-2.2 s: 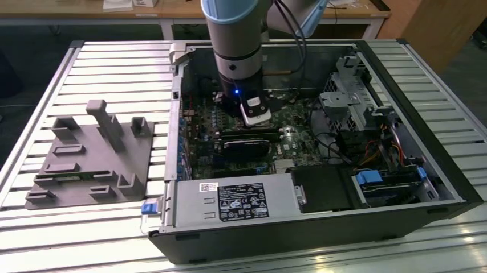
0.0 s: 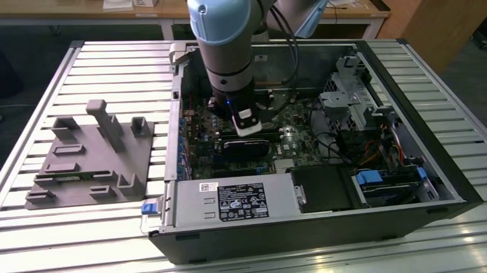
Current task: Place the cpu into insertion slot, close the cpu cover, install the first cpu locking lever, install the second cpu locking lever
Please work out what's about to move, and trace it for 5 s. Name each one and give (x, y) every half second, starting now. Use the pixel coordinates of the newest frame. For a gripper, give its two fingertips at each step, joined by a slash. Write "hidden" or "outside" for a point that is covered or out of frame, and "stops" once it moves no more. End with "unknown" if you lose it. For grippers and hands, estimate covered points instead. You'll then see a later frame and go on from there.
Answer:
gripper: (243, 132)/(242, 132) (241, 132)/(241, 132) (240, 130)/(240, 130) (239, 129)/(239, 129) (239, 129)/(239, 129) (239, 127)/(239, 127) (240, 121)/(239, 121) (240, 116)/(240, 116) (244, 114)/(243, 114) (249, 114)/(248, 114) (250, 115)/(250, 115)

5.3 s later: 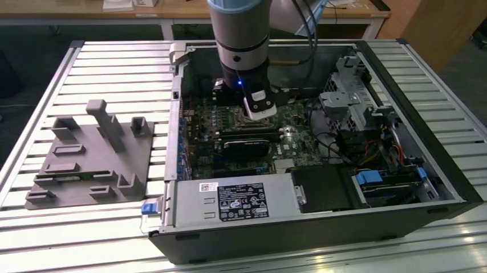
gripper: (250, 117)/(250, 117) (251, 122)/(250, 122) (250, 125)/(250, 125) (249, 127)/(249, 127) (245, 129)/(245, 129) (239, 132)/(239, 132) stops

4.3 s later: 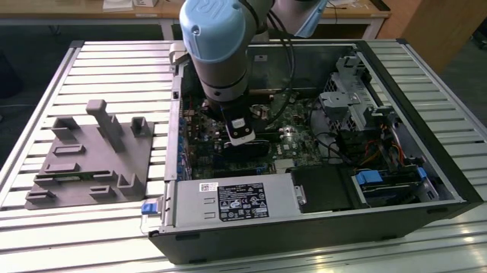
gripper: (237, 131)/(237, 131) (237, 131)/(236, 131) (237, 131)/(236, 131) (237, 131)/(236, 131) (237, 127)/(237, 127) (237, 123)/(237, 123) (239, 124)/(239, 124) (242, 126)/(241, 126) (244, 124)/(244, 124) (247, 121)/(247, 121) (250, 118)/(250, 118)

